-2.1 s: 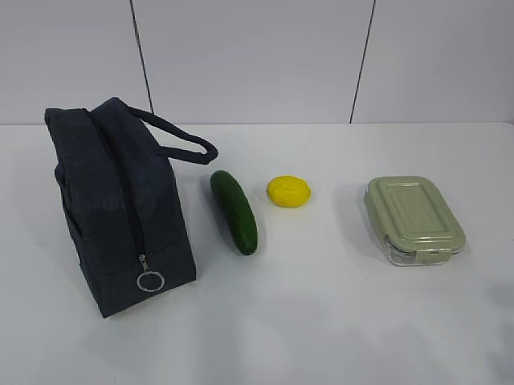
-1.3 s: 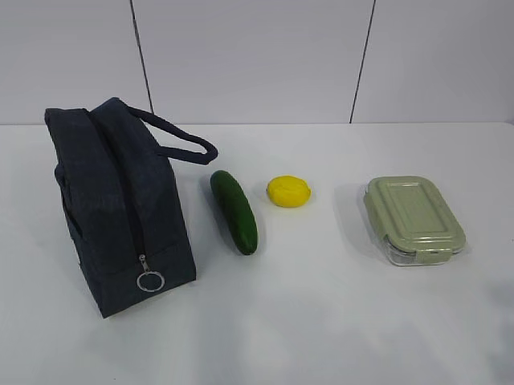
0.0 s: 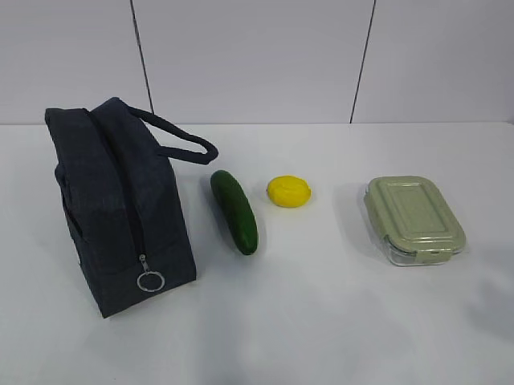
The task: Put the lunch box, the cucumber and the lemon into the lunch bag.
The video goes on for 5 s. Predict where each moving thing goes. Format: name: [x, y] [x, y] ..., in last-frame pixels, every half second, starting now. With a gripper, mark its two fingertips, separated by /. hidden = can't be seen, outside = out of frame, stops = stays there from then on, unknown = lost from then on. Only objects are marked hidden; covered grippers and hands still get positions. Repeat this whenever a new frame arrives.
robot's right gripper: outside outside outside [461, 157]/[499, 162] [477, 151]/[502, 159] [452, 185]/[473, 191] [449, 181]/[465, 190] [452, 192]/[464, 202] [449, 198]/[462, 209] [447, 193]/[462, 206] [431, 196]/[446, 208]

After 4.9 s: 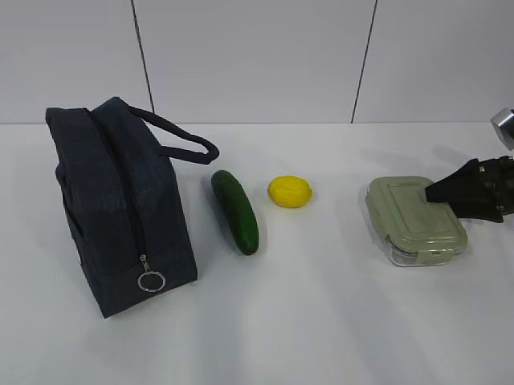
robot's right gripper: [432, 195]/[446, 208] [429, 204]/[443, 217] [424, 205]/[438, 220] [425, 204]/[437, 217] [425, 204]/[435, 215] [423, 204]/[432, 215] stops

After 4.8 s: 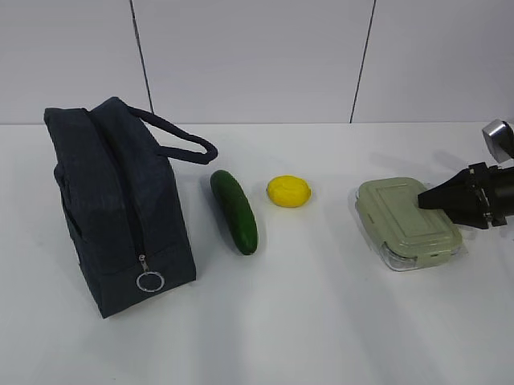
green-lidded glass lunch box: [408, 223] [406, 222] [410, 216] [413, 211] [412, 209] [412, 203] [411, 201] [412, 193] [415, 181] [419, 170] [392, 143]
robot's left gripper: outside outside outside outside outside outside outside/[24, 108] [41, 137]/[60, 112] [71, 143]/[76, 137] [79, 134]/[79, 133] [79, 139]/[79, 138]
robot's right gripper: [423, 203]/[431, 214] [421, 203]/[430, 214] [425, 193]/[435, 203] [426, 188]/[436, 200] [425, 183]/[435, 194] [425, 181]/[436, 192] [425, 177]/[435, 189] [424, 177]/[435, 189] [424, 177]/[434, 189] [430, 158]/[441, 171] [424, 111]/[435, 129]

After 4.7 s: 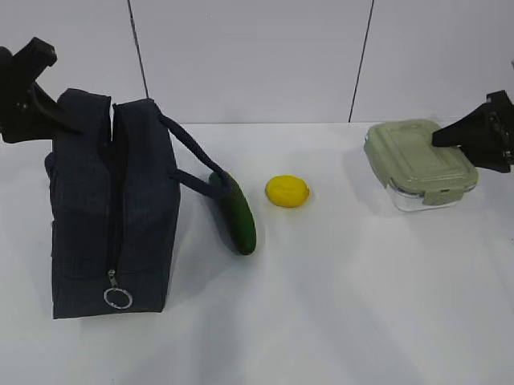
navy lunch bag: [115, 205] [113, 206] [111, 207] [110, 207] [109, 208] [96, 212] [116, 203] [115, 201] [109, 200] [106, 198] [123, 206]
green-lidded glass lunch box: [420, 164] [371, 127] [322, 90] [259, 89] [188, 113] [168, 137] [156, 152] [146, 163] [138, 176] [127, 214] [140, 231]
robot's left gripper: [82, 129]/[82, 129] [70, 130]/[71, 130] [69, 124]/[69, 124] [86, 124]/[87, 124] [82, 126]/[82, 126] [89, 123]/[89, 123] [109, 112]/[109, 112] [116, 104]/[116, 104] [118, 102]/[118, 102] [118, 102]/[118, 101] [109, 105]/[109, 105]
robot's right gripper: [435, 139]/[446, 154] [406, 90]/[417, 110] [352, 42]/[366, 70] [252, 35]/[275, 60] [187, 62]/[216, 84] [180, 104]/[209, 120] [158, 127]/[189, 140] [140, 137]/[169, 153] [134, 139]/[163, 155] [97, 155]/[133, 171] [91, 142]/[131, 160]

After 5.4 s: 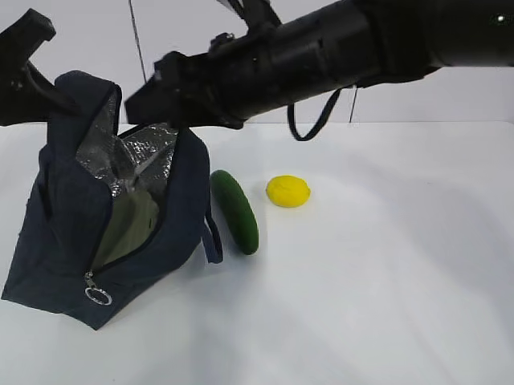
navy lunch bag: [110, 209] [91, 213] [84, 214] stops
green-lidded glass lunch box: [120, 231] [96, 240] [86, 243] stops
green cucumber: [235, 212] [235, 212] [235, 212] [235, 212] [235, 212] [235, 212] [232, 212] [216, 195] [187, 153] [159, 111] [135, 95]
robot's left gripper: [77, 110]/[77, 110] [53, 125]/[53, 125] [46, 130]/[47, 130] stops
robot's right gripper: [130, 113]/[165, 118] [227, 175]/[255, 162] [218, 196]/[247, 184] [222, 198]/[250, 186] [222, 206]/[250, 194] [221, 209]/[249, 198] [215, 215]/[243, 203] [216, 218]/[239, 208] [214, 172]/[234, 162] [186, 109]/[211, 105] [122, 93]/[153, 101]

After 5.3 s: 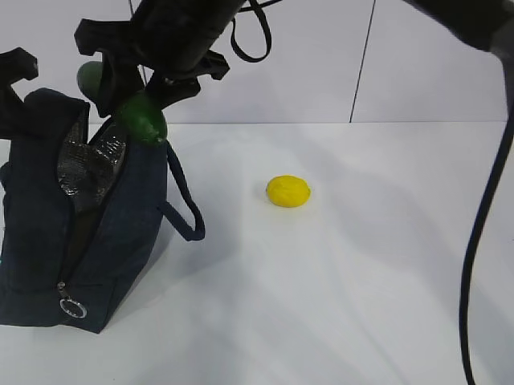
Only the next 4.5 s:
green cucumber: [123, 103] [134, 136] [121, 156] hidden hidden hidden hidden hidden hidden hidden
robot's right gripper: [109, 105]/[144, 109] [117, 137]/[155, 138] [104, 156]/[143, 158] [56, 157]/[114, 162] [111, 121]/[164, 110] [172, 114]/[219, 94] [259, 169]/[295, 145] [288, 166]/[309, 140] [285, 201]/[297, 172] [278, 191]/[293, 165]

